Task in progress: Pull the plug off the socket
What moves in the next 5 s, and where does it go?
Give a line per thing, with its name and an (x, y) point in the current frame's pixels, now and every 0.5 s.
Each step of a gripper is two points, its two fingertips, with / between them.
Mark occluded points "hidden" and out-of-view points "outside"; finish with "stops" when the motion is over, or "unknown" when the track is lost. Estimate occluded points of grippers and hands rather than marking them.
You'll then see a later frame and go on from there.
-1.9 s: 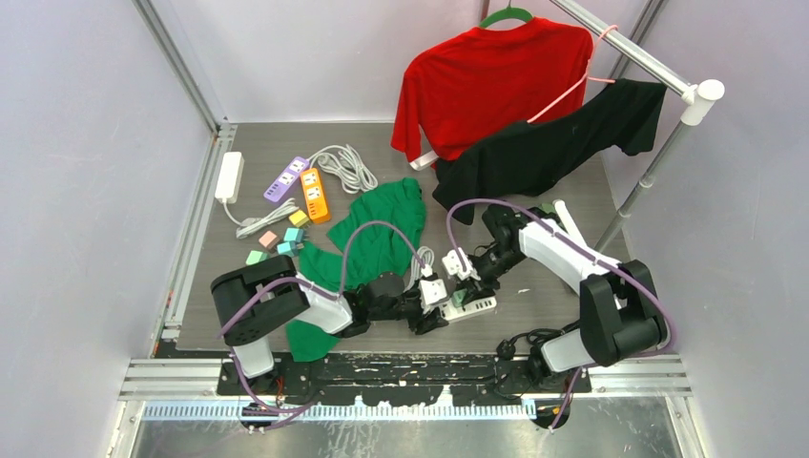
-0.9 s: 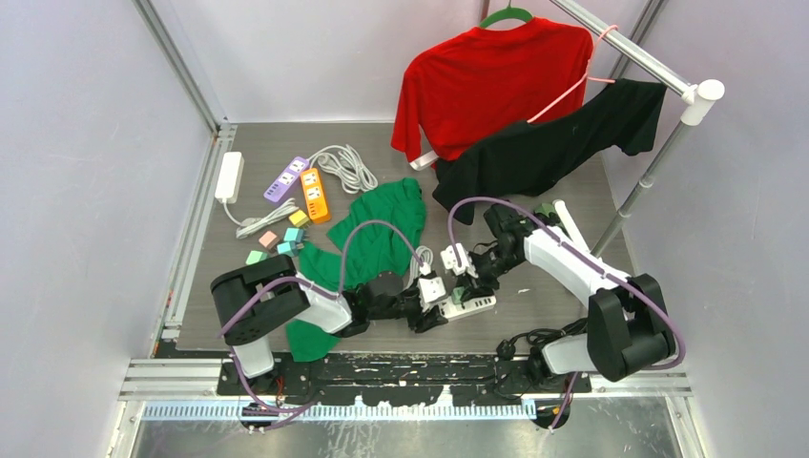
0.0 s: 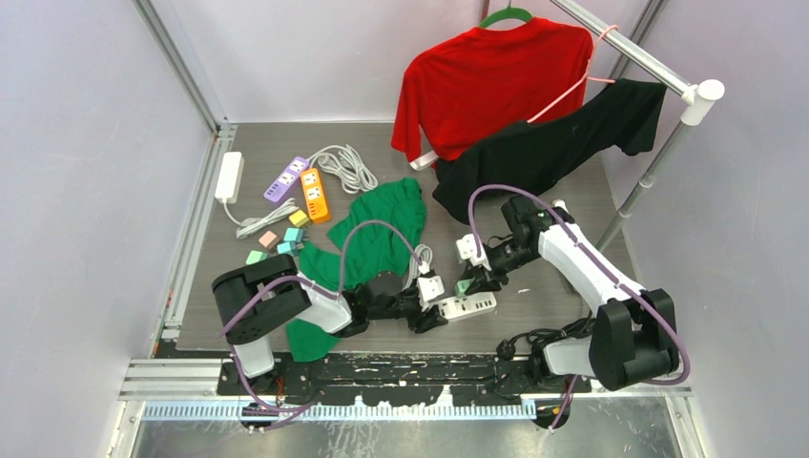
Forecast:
green plug adapter: (464, 288) (462, 290) (456, 283) (449, 278) (449, 278) hidden hidden hidden hidden hidden hidden
white power strip: (464, 306) (447, 308) stops
robot's left gripper: (441, 301)/(447, 319) (430, 299)/(440, 325) (423, 293)/(437, 318) (411, 279)/(435, 290) (422, 281)/(448, 294) (431, 277)/(454, 286) (436, 275)/(451, 280) (413, 277)/(427, 282) (353, 248)/(368, 248) (314, 254)/(327, 249) (310, 246)/(331, 236)
robot's right gripper: (464, 292)/(461, 281) (463, 293)/(459, 283) (457, 286)/(456, 278) (442, 278)/(445, 274) (440, 276)/(444, 273) (439, 277)/(443, 273) (438, 275)/(442, 271) (438, 281)/(445, 270) stops

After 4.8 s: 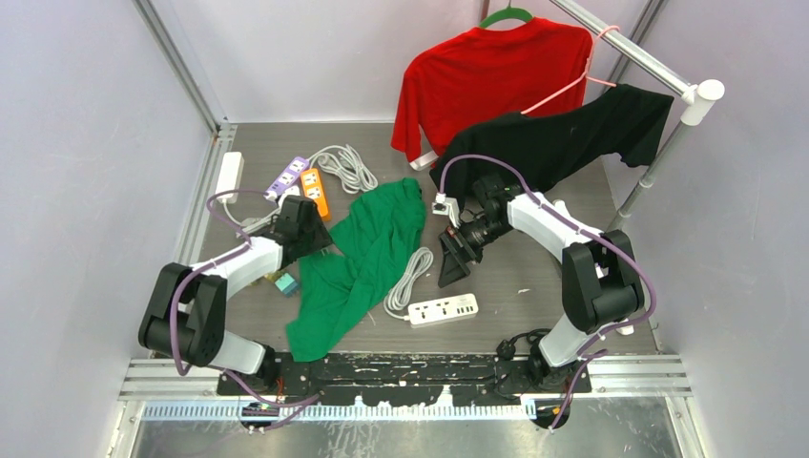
white power strip: (444, 309) (444, 309) (444, 309) (444, 309) (444, 309) (444, 309) (449, 303) (482, 267) (497, 257) stops
robot's left gripper: (315, 245)/(328, 239) (308, 233)/(329, 224) (353, 249)/(367, 249) (394, 278)/(404, 292) (387, 275)/(398, 288) (382, 273)/(394, 286) (380, 276)/(392, 288) (376, 275)/(388, 288) (375, 281)/(388, 292) (376, 270)/(392, 280) (369, 219)/(387, 242)
robot's right gripper: (439, 285)/(448, 270) (440, 285)/(448, 270) (441, 286)/(449, 269) (461, 306)/(452, 277) (453, 320)/(442, 286) (445, 330)/(432, 302) (444, 319)/(437, 299) (477, 276)/(479, 256) (494, 261)/(504, 245) (490, 267)/(506, 235) (517, 223)/(556, 194)

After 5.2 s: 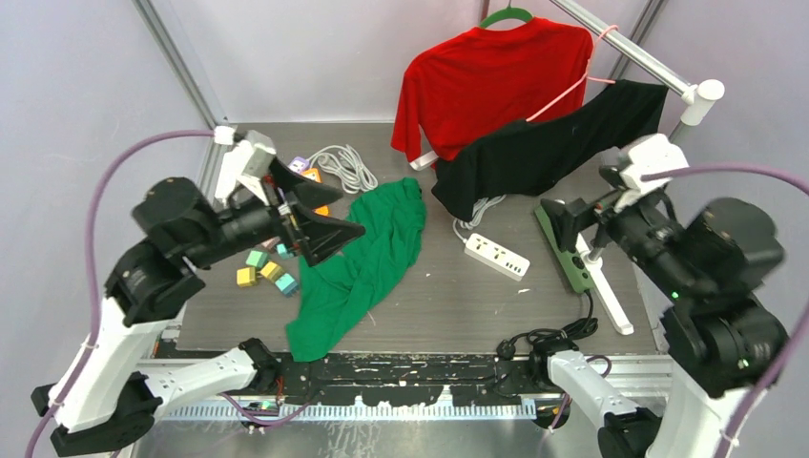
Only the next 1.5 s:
robot's left gripper: (345, 194)/(366, 226) (279, 161)/(305, 203) (271, 157)/(308, 193) (274, 159)/(313, 194)
robot's right gripper: (543, 193)/(596, 163) (550, 150)/(606, 131) (548, 140)/(602, 124) (554, 137)/(610, 124)

